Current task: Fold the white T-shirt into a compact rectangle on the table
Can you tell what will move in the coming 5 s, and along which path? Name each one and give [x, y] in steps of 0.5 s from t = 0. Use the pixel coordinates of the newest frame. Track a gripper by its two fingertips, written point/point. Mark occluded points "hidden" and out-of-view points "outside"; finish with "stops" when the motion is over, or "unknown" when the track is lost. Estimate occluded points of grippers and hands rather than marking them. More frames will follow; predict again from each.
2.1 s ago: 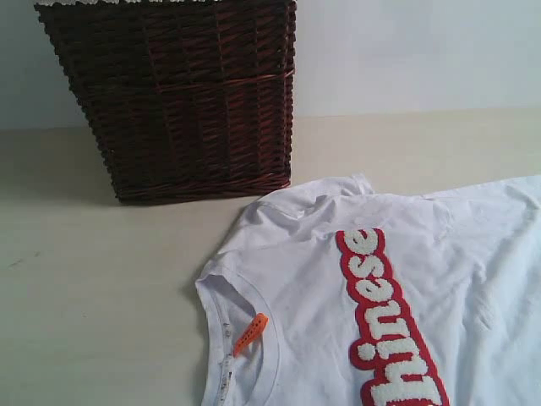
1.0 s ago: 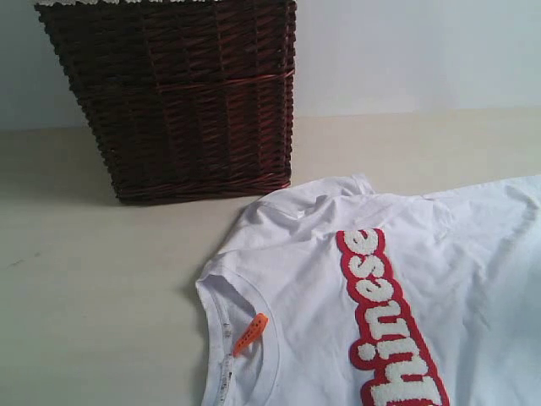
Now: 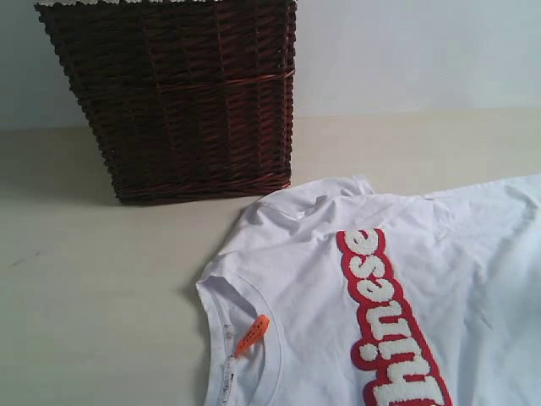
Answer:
white T-shirt with red lettering: [382, 301] [382, 301] [385, 301] [392, 302] stops
robot's left gripper: outside outside outside outside outside outside outside outside outside outside/[1, 191] [7, 185]/[8, 185]

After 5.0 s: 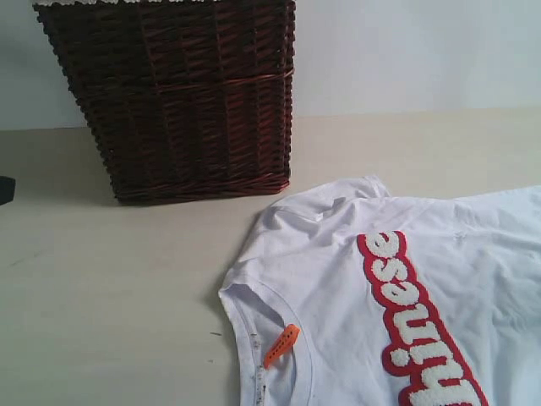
robot's left gripper: [7, 185]/[8, 185] [5, 187]/[6, 187] [134, 244]/[141, 310] [233, 282]/[239, 372] [232, 270]/[242, 369] [222, 337]/outside [262, 295]/[264, 391] [277, 339]/outside [271, 324]/outside [268, 342]/outside [272, 348]/outside

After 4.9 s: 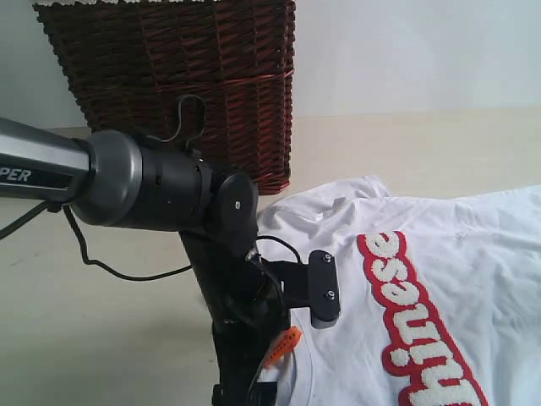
white T-shirt with red lettering: [396, 303] [396, 304] [395, 307] [394, 310] [394, 312] [394, 312] [394, 312] [393, 314] [383, 310] [366, 315] [296, 207]
robot's left gripper: [270, 344]/outside [273, 358]/[275, 404] [266, 387]/[266, 395] [256, 397]/[257, 404] outside outside outside outside [219, 365]/[220, 372] [209, 332]/[210, 340] [141, 65]/[143, 75]

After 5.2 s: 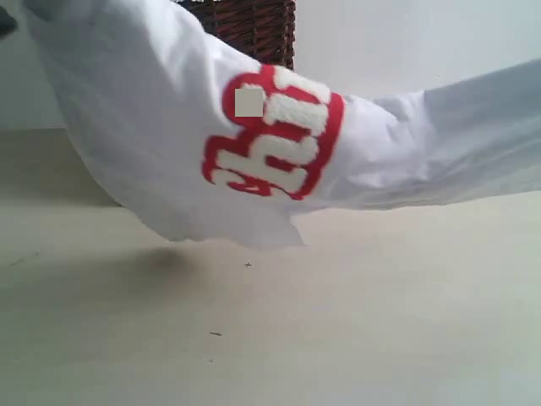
white T-shirt with red lettering: [254, 134] [251, 153] [249, 156] [257, 211] [261, 276] [259, 312] [258, 323] [260, 290] [270, 284] [277, 292] [277, 292]
robot's left gripper: outside outside outside outside outside outside outside outside outside/[32, 153] outside [41, 321]/[41, 322]

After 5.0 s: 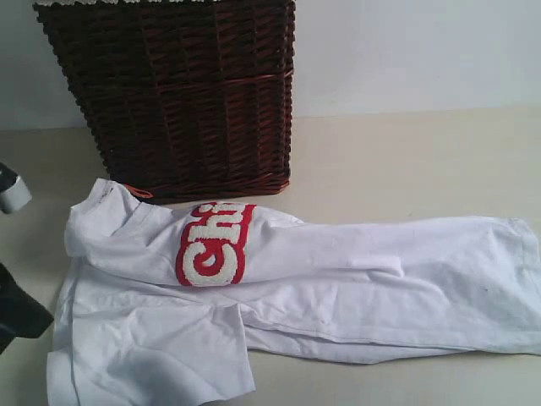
white T-shirt with red lettering: [277, 292] [277, 292] [277, 292] [277, 292] [277, 292] [277, 292] [277, 292] [278, 289] [280, 283] stops
robot's left gripper: [41, 321]/[41, 322] [38, 161]/[38, 162] outside outside outside outside stops
robot's right gripper: outside outside outside outside outside outside [477, 247]/[477, 247] [457, 231]/[458, 231] [453, 219]/[469, 210] [451, 265]/[453, 237] [446, 310]/[447, 292]

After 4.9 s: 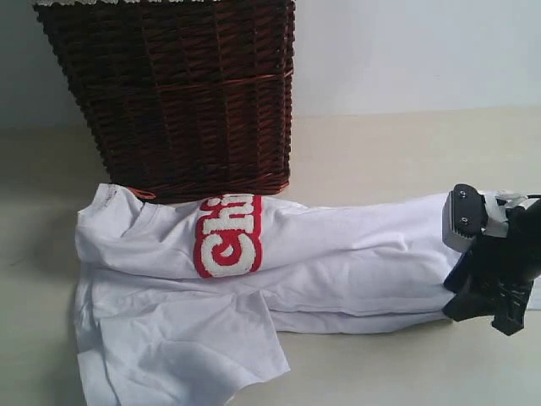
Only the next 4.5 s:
white T-shirt with red lettering: [282, 277] [290, 294] [292, 296] [292, 296] [293, 300] [295, 311] [300, 321] stops
robot's right gripper: [447, 321]/[446, 292] [462, 332]/[461, 327] [444, 307]/[435, 265] [285, 272]/[285, 270] [211, 291]/[212, 291] [228, 366]/[228, 366] [248, 400]/[248, 400] [177, 305]/[183, 259] [160, 271]/[170, 236] [154, 274]/[157, 263]

